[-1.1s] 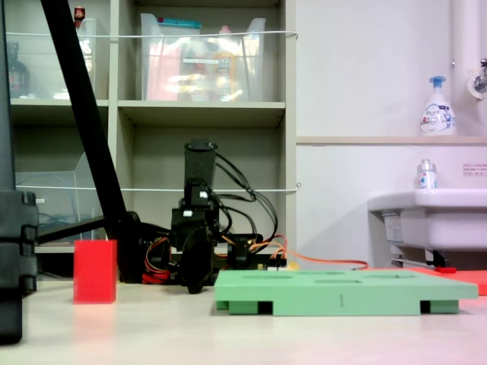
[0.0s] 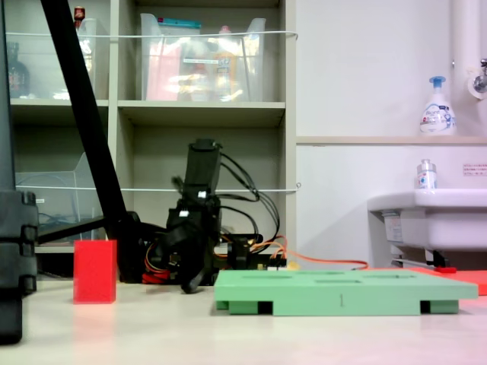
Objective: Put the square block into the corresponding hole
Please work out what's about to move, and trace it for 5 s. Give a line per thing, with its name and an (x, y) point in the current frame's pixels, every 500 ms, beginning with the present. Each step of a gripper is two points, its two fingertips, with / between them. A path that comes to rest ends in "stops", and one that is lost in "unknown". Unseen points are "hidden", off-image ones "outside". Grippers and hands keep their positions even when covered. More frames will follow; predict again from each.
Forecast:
red square block: (95, 271) (95, 271) (95, 271) (95, 271) (100, 271) (111, 268) (172, 236) (238, 215) (312, 235) (318, 243) (332, 251)
black robot gripper: (185, 288)/(191, 291) (130, 241)/(175, 247) (99, 239)/(156, 252) (74, 248)/(138, 269) (67, 259)/(128, 280) (89, 270)/(134, 279) (150, 235)/(195, 241) (217, 213)/(262, 214) (288, 235)/(336, 232) (293, 243)/(342, 239) (305, 253)/(355, 247)

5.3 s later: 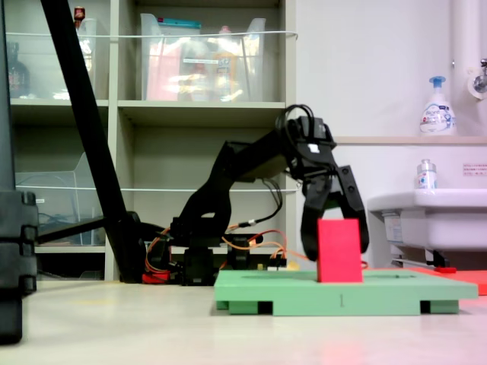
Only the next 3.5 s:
red square block: (339, 255) (340, 263) (340, 271) (340, 276) stops
black robot gripper: (313, 259)/(363, 252) (304, 265)/(365, 259) (296, 270)/(367, 267) (278, 276)/(345, 274) (245, 280)/(288, 279) (213, 285)/(231, 284) (194, 289)/(196, 288) (194, 291)/(196, 290)

